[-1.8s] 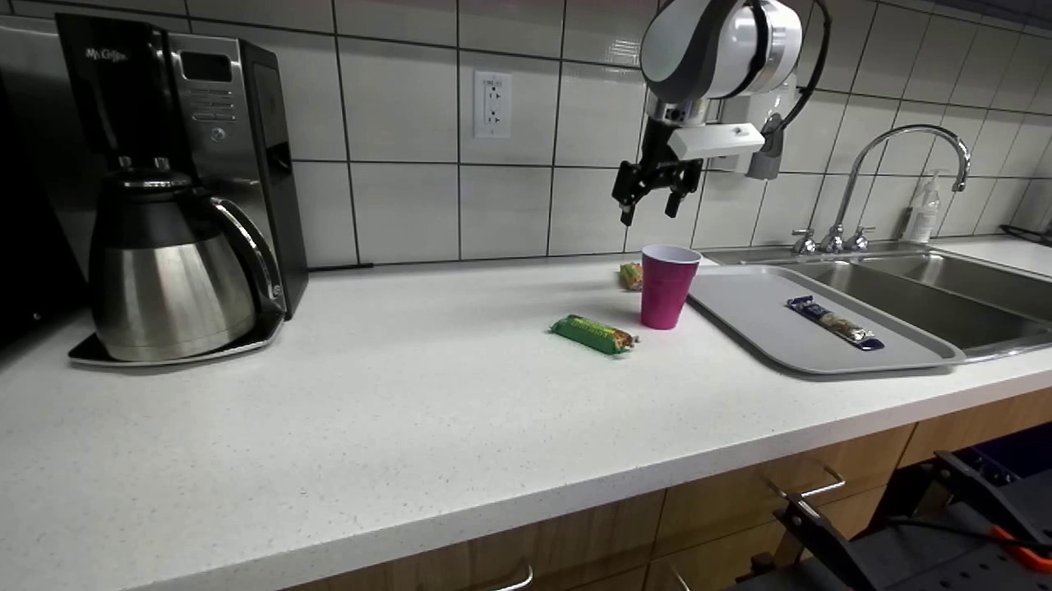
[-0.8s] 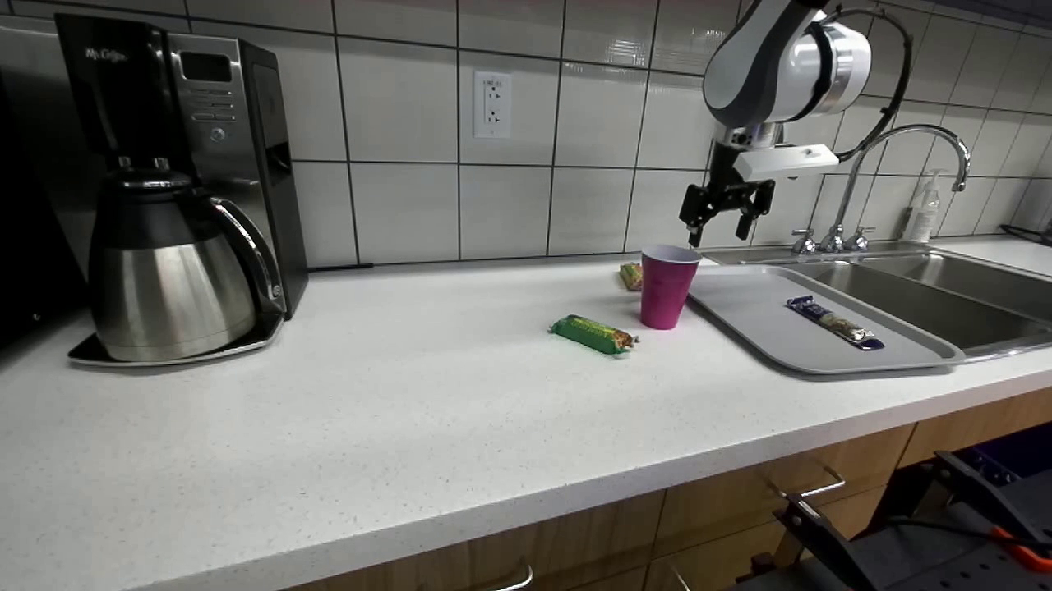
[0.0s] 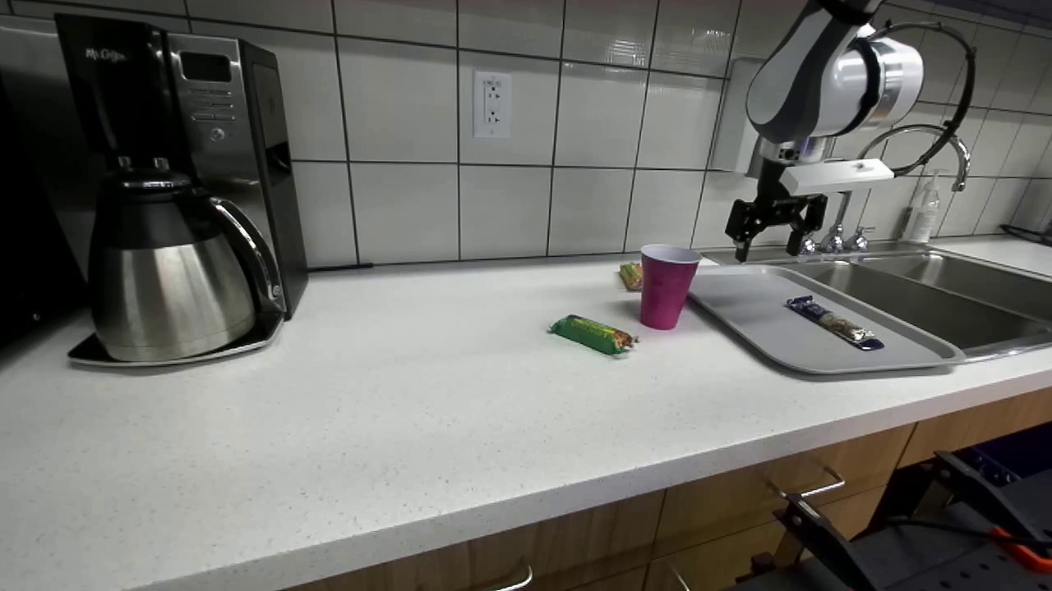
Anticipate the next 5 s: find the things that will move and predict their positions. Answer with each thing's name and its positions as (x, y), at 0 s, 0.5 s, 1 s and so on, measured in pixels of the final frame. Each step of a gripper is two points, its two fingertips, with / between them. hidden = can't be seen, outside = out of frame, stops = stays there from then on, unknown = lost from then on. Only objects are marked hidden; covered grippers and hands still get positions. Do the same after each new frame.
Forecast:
blue-wrapped snack bar: (833, 323) (833, 323) (833, 323) (833, 323) (833, 323) (833, 323) (833, 323) (832, 322) (830, 320) (828, 318) (816, 311)
gripper: (788, 253)/(742, 261) (810, 265)/(763, 272) (825, 276)/(776, 282) (834, 285)/(784, 290) (842, 298)/(791, 304) (853, 308)/(802, 313) (860, 313)/(808, 318) (857, 320)/(811, 325) (840, 323)/(821, 325) (837, 320)/(819, 321) (821, 310)/(803, 312)

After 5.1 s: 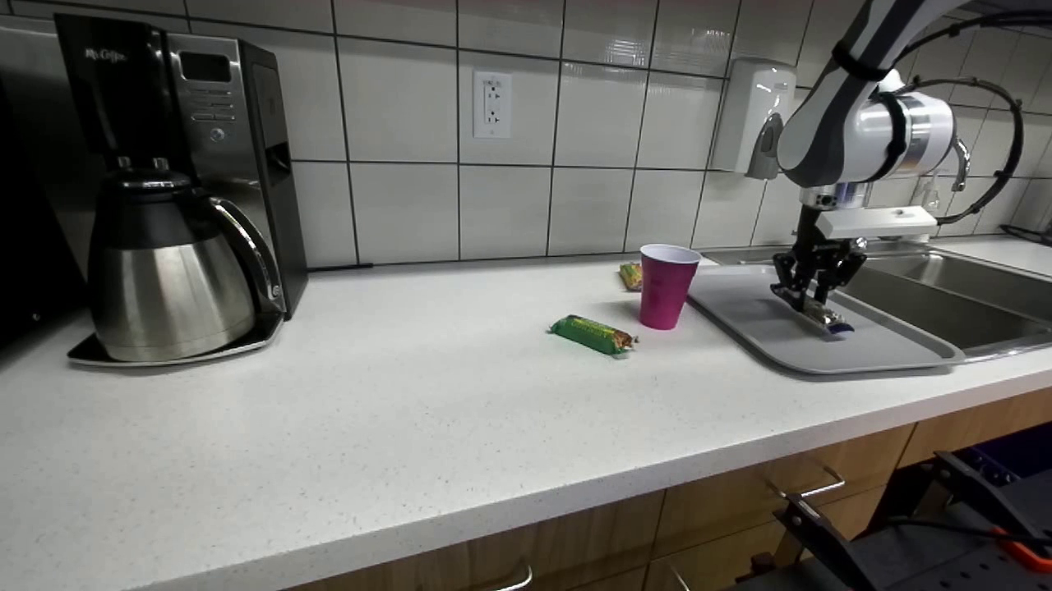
blue-wrapped snack bar: (812, 309) (795, 299) (775, 299) (755, 299) (745, 300) (740, 308) (740, 318) (737, 327) (740, 336) (739, 345) (737, 353)
gripper: (816, 308)/(799, 310) (799, 299)/(782, 301) (777, 298)/(760, 301) (759, 298)/(742, 301) (749, 300)/(731, 302) (744, 308)/(725, 310) (745, 318)/(725, 320) (742, 329)/(723, 331) (745, 336)/(726, 339) (748, 346)/(728, 349) (746, 350)/(726, 352)

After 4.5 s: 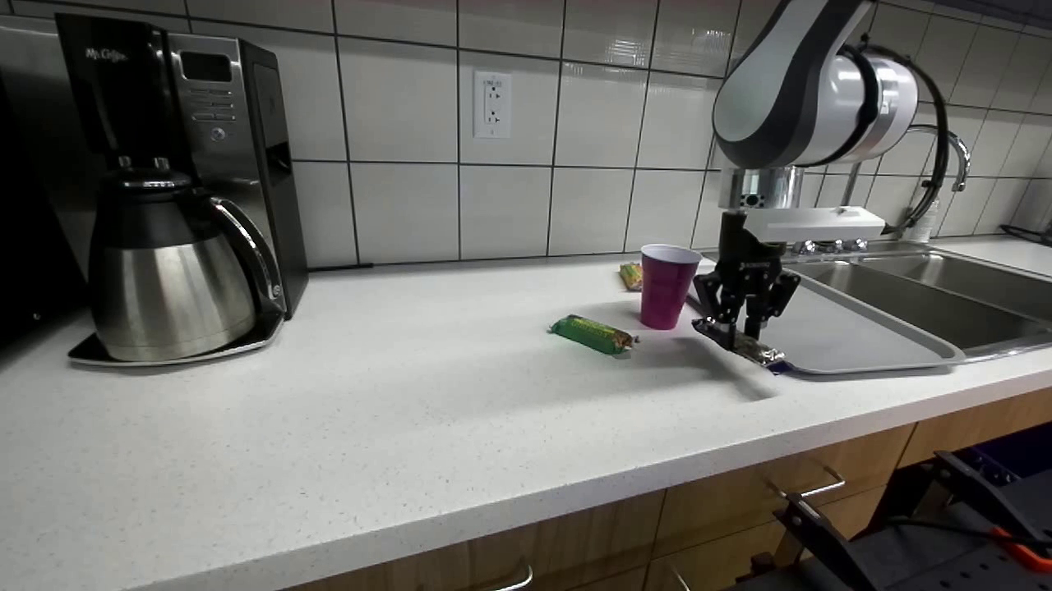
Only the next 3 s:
gripper: (748, 346)/(728, 348) (746, 350)/(726, 353) (744, 353)/(718, 356) (757, 343)/(703, 350) (755, 329)/(699, 332) (763, 312)/(706, 314) (772, 297)/(713, 297)

